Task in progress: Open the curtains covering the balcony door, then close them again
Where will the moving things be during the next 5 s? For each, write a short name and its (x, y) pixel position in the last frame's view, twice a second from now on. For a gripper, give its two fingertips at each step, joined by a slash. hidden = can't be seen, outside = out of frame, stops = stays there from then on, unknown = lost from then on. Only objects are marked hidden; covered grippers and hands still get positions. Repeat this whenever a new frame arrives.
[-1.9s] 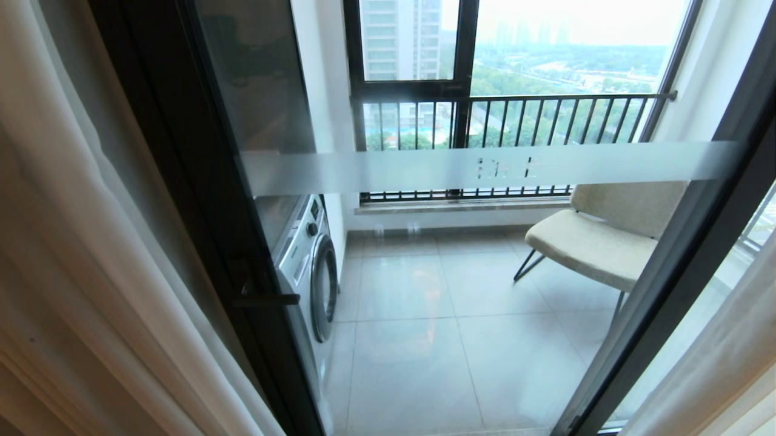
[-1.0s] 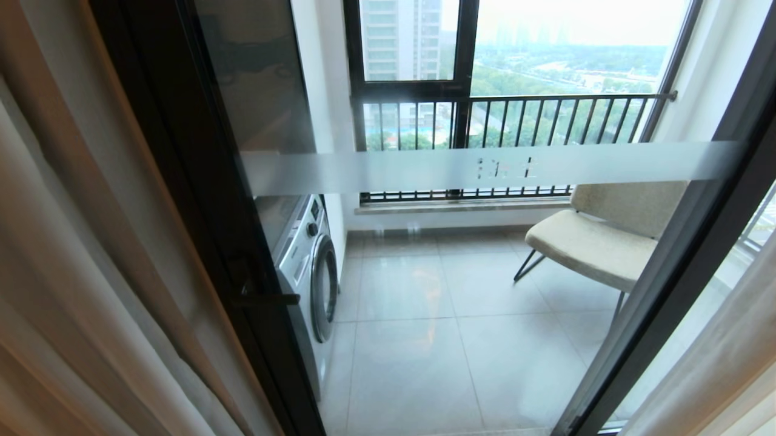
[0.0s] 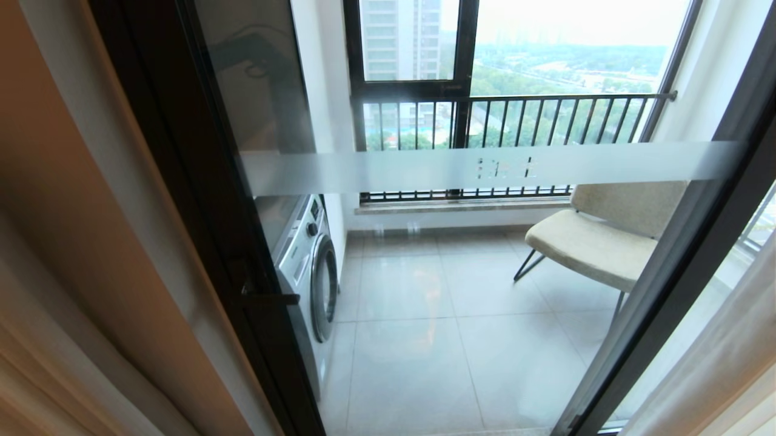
sheer beige curtain: (58, 361) (51, 378) (53, 375) stops

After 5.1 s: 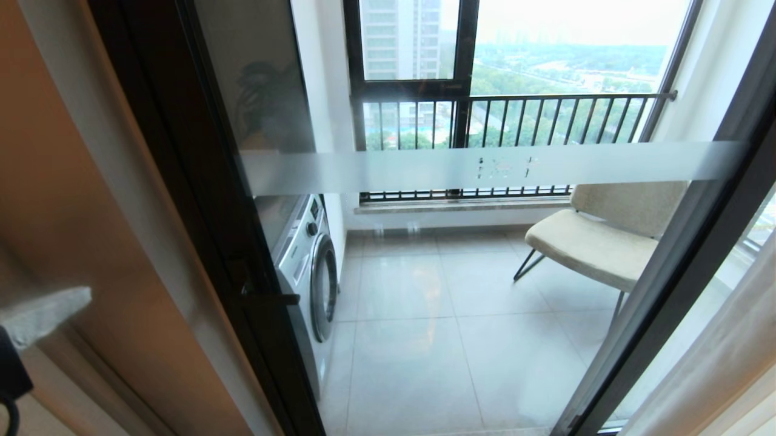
sheer beige curtain: (55, 369) (55, 369) (55, 369) (55, 369) (55, 369) (54, 370) (50, 377) (45, 383) (39, 392) (31, 404) (25, 413)
sheer beige curtain: (725, 369) (725, 369) (725, 369) (725, 369) (725, 369) (725, 368) (719, 353) (714, 338) (705, 310) (689, 268) (664, 243)

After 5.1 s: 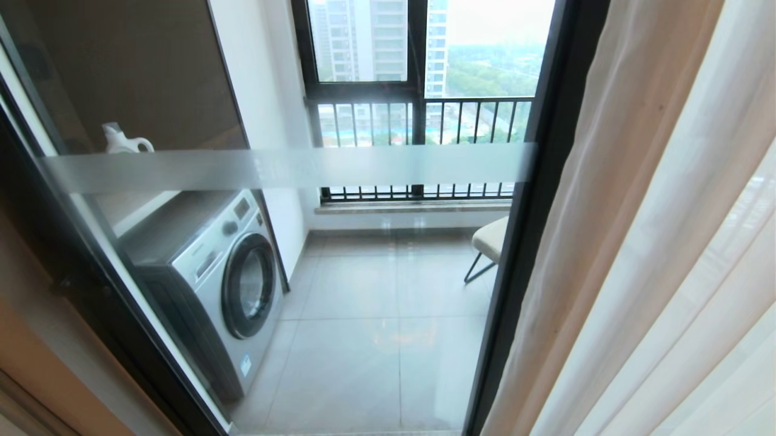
right gripper: outside outside outside outside outside outside outside (589, 142)/(640, 116) (553, 118)/(610, 101) (543, 102)/(592, 94) (571, 95)/(595, 93)

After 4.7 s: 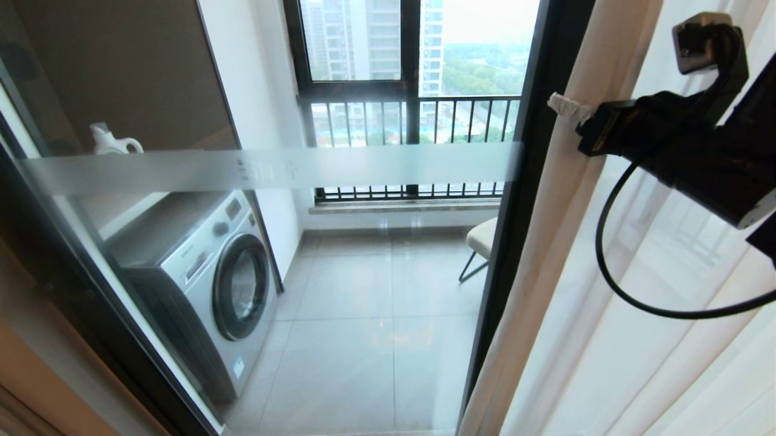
sheer beige curtain: (650, 237) (652, 239) (666, 244) (680, 250) (690, 255) (697, 258) (695, 263) (693, 267) (692, 270) (696, 274) (698, 273)
right gripper: (550, 99)/(589, 94) (589, 91)/(601, 92) (648, 80)/(657, 81) (697, 77)/(705, 77) (722, 90)/(729, 88) (734, 90)/(741, 88) (740, 91)/(747, 89) (742, 101)/(749, 98) (743, 107)/(751, 104) outside outside

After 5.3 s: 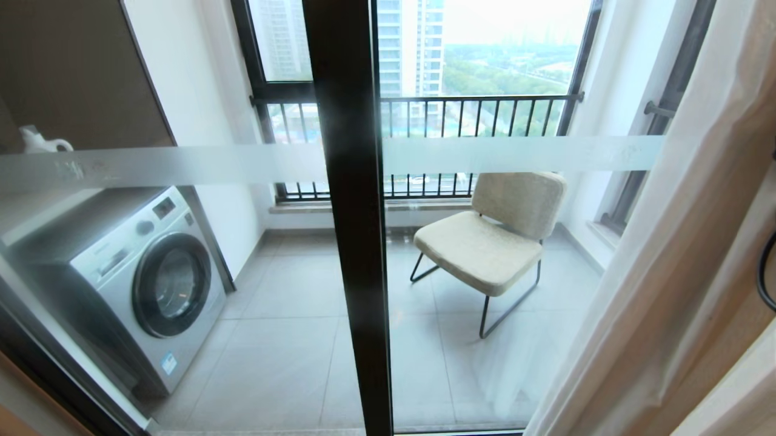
sheer beige curtain: (697, 266) (691, 262) (685, 258) (685, 258) (688, 258) (684, 254) (672, 244) (674, 241) (686, 247) (699, 266) (710, 288)

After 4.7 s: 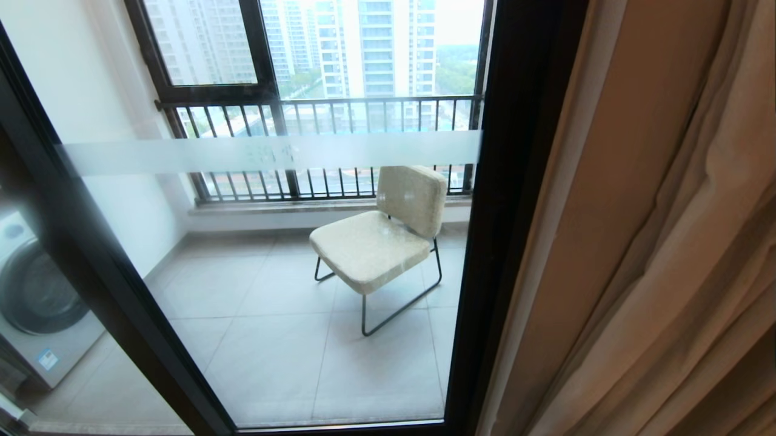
sheer beige curtain: (703, 276) (715, 298) (707, 276) (689, 257) (681, 251) (675, 246) stops

